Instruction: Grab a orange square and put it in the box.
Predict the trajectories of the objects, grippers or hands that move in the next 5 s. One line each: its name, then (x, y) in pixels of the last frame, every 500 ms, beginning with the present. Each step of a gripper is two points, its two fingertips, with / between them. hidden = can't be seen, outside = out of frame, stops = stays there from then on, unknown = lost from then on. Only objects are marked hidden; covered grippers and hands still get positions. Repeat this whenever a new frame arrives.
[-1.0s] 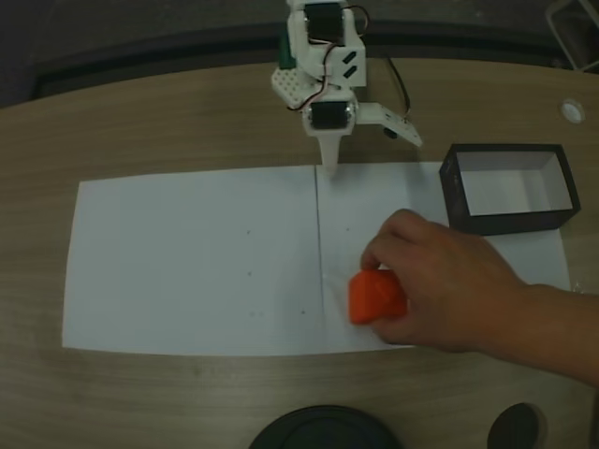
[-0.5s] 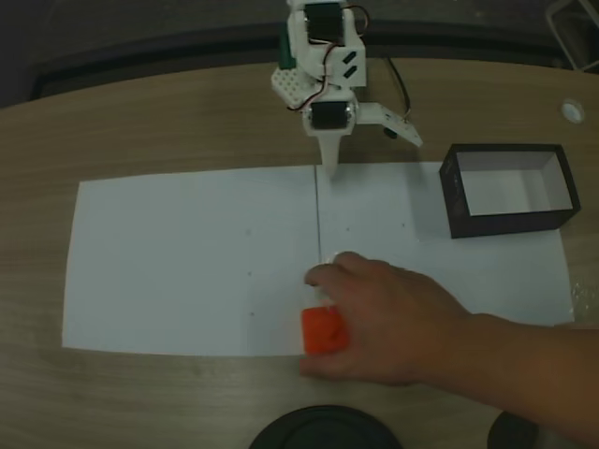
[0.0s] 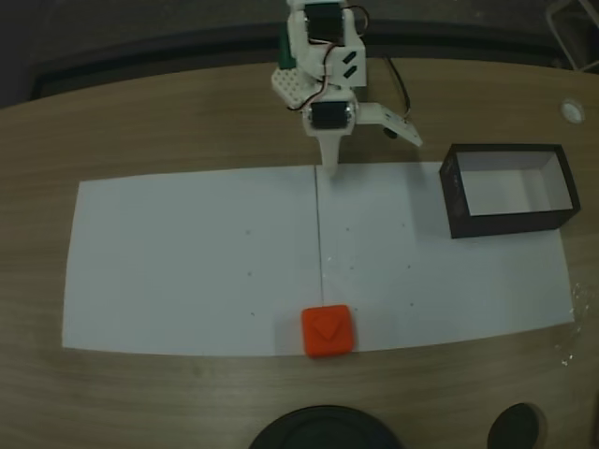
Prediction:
orange square block: (328, 330) (328, 330) (328, 330) (328, 330) (328, 330) (328, 330) (328, 330) (326, 326) (341, 311) (402, 240) (481, 121)
gripper: (334, 193)/(334, 193) (334, 193)/(334, 193) (334, 193)/(334, 193) (334, 193)/(334, 193) (336, 201)/(334, 195) (355, 194)/(347, 182) (345, 307)/(341, 247) (344, 336)/(341, 275) (342, 351)/(342, 324) (532, 183)/(505, 178) (526, 115)/(500, 110)

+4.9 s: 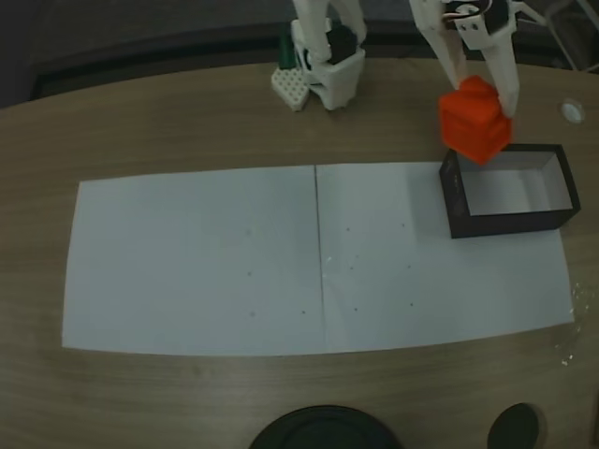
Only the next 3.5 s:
orange square block: (475, 121) (504, 121) (524, 131) (526, 138) (524, 169) (527, 181) stops
gripper: (525, 118)/(499, 112) (549, 113)/(524, 110) (562, 120)/(538, 119) (563, 130)/(540, 128) (563, 129)/(524, 126) (515, 120)/(515, 120) (325, 1)/(325, 1) (317, 171)/(317, 171)

